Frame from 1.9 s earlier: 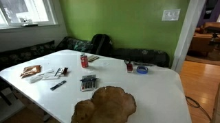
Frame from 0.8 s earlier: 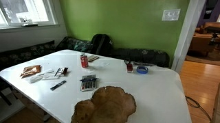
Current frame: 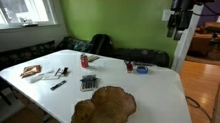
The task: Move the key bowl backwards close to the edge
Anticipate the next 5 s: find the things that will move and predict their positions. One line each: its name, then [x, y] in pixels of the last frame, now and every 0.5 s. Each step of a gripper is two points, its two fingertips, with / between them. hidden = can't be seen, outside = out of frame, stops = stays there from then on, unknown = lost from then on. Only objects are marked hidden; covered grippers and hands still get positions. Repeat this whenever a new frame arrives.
irregular wooden bowl: [103, 110] [103, 110] [103, 110] [103, 110] [103, 110] [103, 110] [103, 110] [103, 110] [100, 107] [96, 104] [92, 101]
gripper: [169, 37]/[176, 40] [152, 46]/[160, 48] [143, 61]/[152, 59] [141, 70]/[146, 69] [134, 75]/[134, 72] [125, 84]/[121, 81] [127, 85]/[123, 83] [124, 89]/[120, 86] [120, 92]/[117, 90] [117, 92]/[117, 92] [113, 86]/[112, 85]

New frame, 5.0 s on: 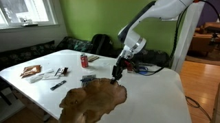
irregular wooden bowl: [92, 101] [101, 73] [107, 62] [109, 60] [109, 56] [110, 50] [109, 52] [109, 53] [108, 54] [107, 56] [106, 57]
gripper: [113, 86]/[112, 85] [118, 66]/[118, 65] [125, 60]/[125, 59] [125, 60]/[125, 60] [126, 57]/[125, 57] [123, 52]/[123, 51] [119, 55]/[119, 54] [120, 55]/[119, 54] [117, 60]/[116, 59] [119, 53]/[119, 52] [117, 60]/[117, 59]

